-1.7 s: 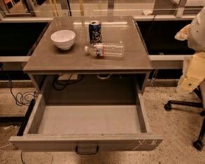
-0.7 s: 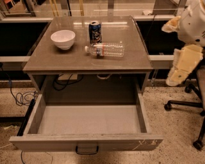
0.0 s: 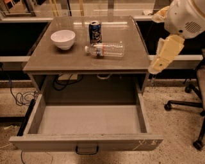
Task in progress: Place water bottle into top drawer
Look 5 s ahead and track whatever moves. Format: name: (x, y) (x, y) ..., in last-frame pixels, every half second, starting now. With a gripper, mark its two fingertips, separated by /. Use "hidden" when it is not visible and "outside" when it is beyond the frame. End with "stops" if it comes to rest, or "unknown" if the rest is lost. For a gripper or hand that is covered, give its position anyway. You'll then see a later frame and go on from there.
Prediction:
robot gripper with yellow fingers: (152, 72)/(153, 20) (151, 71)/(153, 20) (139, 65)/(144, 19) (125, 59)/(133, 19) (118, 58)/(128, 23) (117, 60)/(128, 30) (110, 60)/(120, 32) (104, 58)/(113, 34) (105, 56)/(110, 38) (105, 54)/(108, 42) (105, 53)/(108, 43)

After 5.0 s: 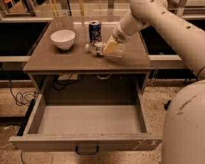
clear plastic water bottle: (106, 49) (106, 48) (106, 46) (108, 46) (113, 48) (119, 50) (115, 60) (108, 76) (101, 92) (97, 100) (96, 103)
robot gripper with yellow fingers: (105, 53)/(108, 43) (105, 51)/(108, 41) (105, 49)/(108, 39) (107, 49)/(110, 38) (113, 51)/(115, 40) (119, 53)/(121, 42) (115, 64)/(117, 52) (107, 80)/(109, 67) (101, 96)/(103, 83) (97, 105)/(99, 93) (96, 108)/(99, 96)

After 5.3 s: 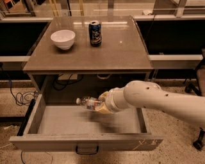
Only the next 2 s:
clear plastic water bottle: (96, 105) (96, 108) (96, 110) (97, 111) (97, 112)
robot gripper with yellow fingers: (96, 110)/(99, 98) (96, 112)/(98, 101) (96, 114)/(98, 101) (95, 115)/(99, 101) (95, 117)/(99, 101)

